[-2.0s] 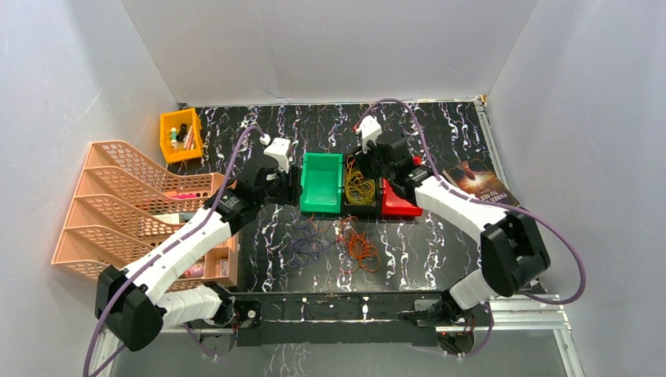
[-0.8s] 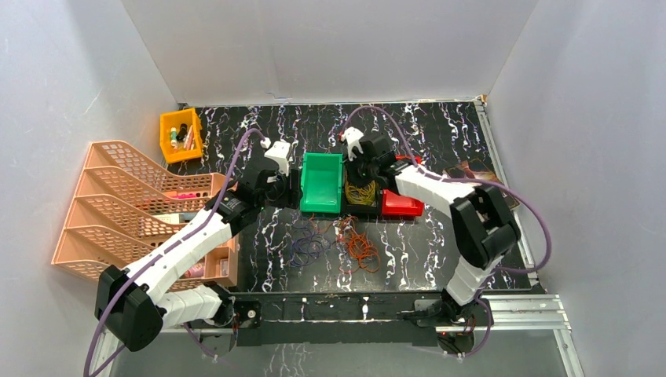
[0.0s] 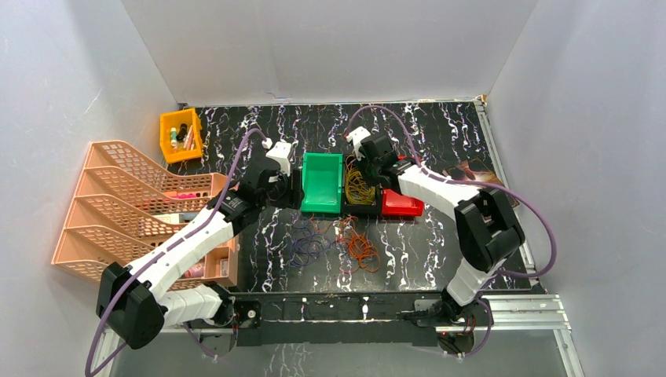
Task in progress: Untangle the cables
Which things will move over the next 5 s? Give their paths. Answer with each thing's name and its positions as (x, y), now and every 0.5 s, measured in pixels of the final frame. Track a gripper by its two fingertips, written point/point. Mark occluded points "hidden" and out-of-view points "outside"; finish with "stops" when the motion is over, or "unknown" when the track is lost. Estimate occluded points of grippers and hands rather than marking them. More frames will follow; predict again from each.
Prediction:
robot's right gripper: (368, 175)/(368, 175) (360, 190)/(360, 190) (366, 174)/(366, 174) (359, 165)/(359, 165) (357, 170)/(357, 170) (360, 180)/(360, 180) (359, 179)/(359, 179) (367, 169)/(369, 168) (366, 174)/(372, 171) (355, 167)/(361, 165) (360, 173)/(360, 173)

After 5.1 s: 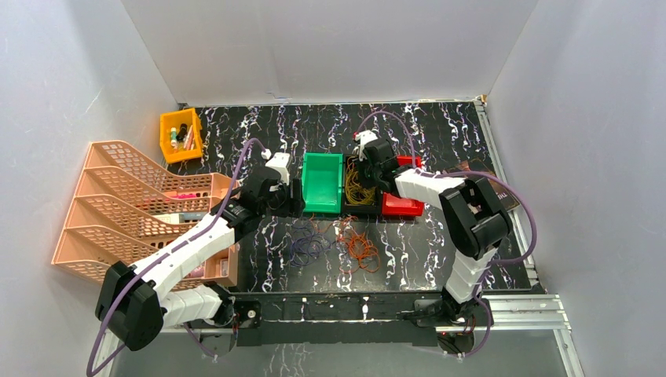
robot's left gripper: (287, 201)/(304, 203) (286, 200)/(303, 203) (286, 200)/(303, 203) (284, 200)/(301, 203) (284, 200)/(301, 203) (284, 200)/(301, 203) (284, 200)/(301, 203) (307, 211)/(324, 219) (324, 217)/(340, 226) (322, 214)/(339, 223) (322, 211)/(339, 220)
robot's right gripper: (360, 178)/(361, 178) (361, 167)/(366, 165) (355, 162)/(361, 159) (354, 168)/(358, 166) (356, 173)/(356, 173) (354, 173)/(360, 171) (356, 161)/(368, 157) (372, 195)/(385, 189) (370, 232)/(382, 226) (368, 247)/(380, 246) (363, 243)/(371, 242)

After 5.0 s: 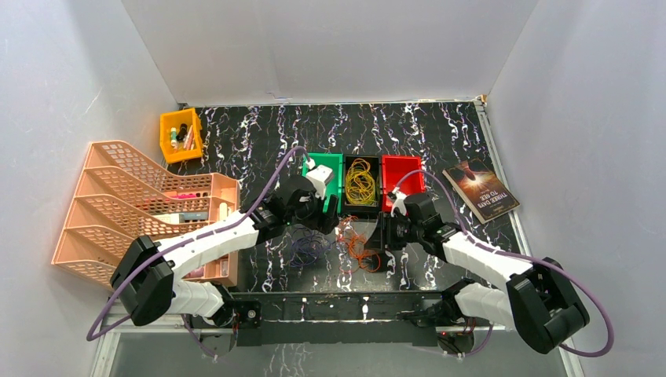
orange cable: (362, 251) (364, 247) (364, 240) (362, 226) (362, 217) (361, 210) (366, 199) (385, 190) (402, 177) (424, 158) (467, 135)
orange cable: (355, 241) (356, 239) (356, 236) (356, 230) (355, 227) (353, 231) (351, 237) (351, 234) (347, 234) (342, 235) (340, 234)
robot's left gripper: (322, 212)/(338, 221) (322, 210)/(339, 219) (321, 209)/(338, 218) (326, 196)/(348, 210) (342, 182)/(359, 205) (362, 186)/(376, 213) (372, 208)/(379, 220) (365, 233)/(366, 235) (354, 244)/(356, 246) (349, 247)/(349, 247) (339, 250)/(339, 250)
robot's right gripper: (365, 245)/(372, 245) (364, 239)/(369, 239) (369, 230)/(369, 230) (373, 205)/(373, 205) (372, 181)/(372, 181) (368, 176)/(368, 176) (372, 164)/(372, 164) (394, 137)/(394, 137) (422, 117)/(422, 117) (445, 95)/(445, 95) (488, 68)/(488, 68)

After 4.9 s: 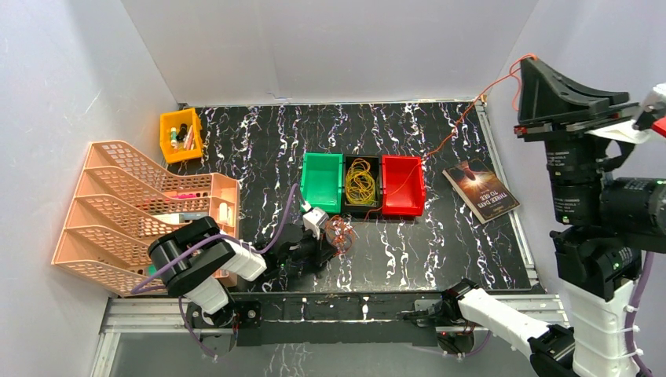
orange cable: (453, 136) (530, 130) (539, 139) (471, 156) (441, 151) (421, 155) (420, 158) (415, 162) (409, 169) (406, 176) (404, 180)
orange cable: (339, 233) (341, 235) (346, 235) (352, 236) stops
robot's left gripper: (338, 250)/(338, 250) (339, 250)/(339, 250) (345, 247)/(345, 247) (354, 247)/(354, 247) (347, 245)/(355, 252) (345, 235)/(357, 245) (343, 235)/(356, 245) stops
robot's right gripper: (523, 55)/(523, 55) (597, 39)/(597, 39) (598, 48)/(598, 48) (490, 73)/(490, 73) (442, 82)/(442, 82) (440, 84)/(440, 84) (426, 86)/(426, 86) (417, 98)/(417, 98) (419, 116)/(419, 116) (411, 140)/(411, 140) (398, 143)/(398, 143)

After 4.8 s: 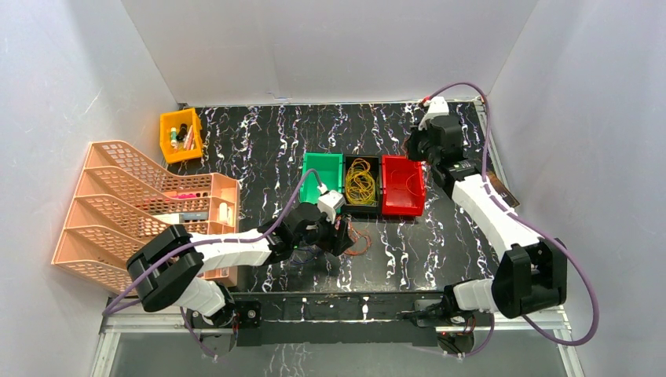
orange cable: (354, 241) (354, 241) (354, 241) (354, 241) (354, 241) (354, 241) (354, 240) (352, 239) (352, 238) (352, 238) (352, 226)
robot's left gripper: (340, 233)/(353, 243) (339, 234)/(352, 244) (338, 234)/(351, 244) (339, 236)/(352, 246) (340, 229)/(354, 238) (330, 225)/(346, 234) (324, 224)/(339, 232) (314, 225)/(329, 232) (313, 224)/(329, 231) (312, 224)/(329, 231) (316, 214)/(333, 225)
robot's right gripper: (408, 142)/(408, 142) (398, 144)/(398, 144) (398, 157)/(398, 158) (400, 158)/(407, 158) (407, 159)/(417, 160) (405, 184)/(416, 186) (362, 224)/(370, 224) (344, 227)/(352, 227) (342, 228)/(348, 228) (345, 229)/(345, 229) (353, 216)/(353, 216)

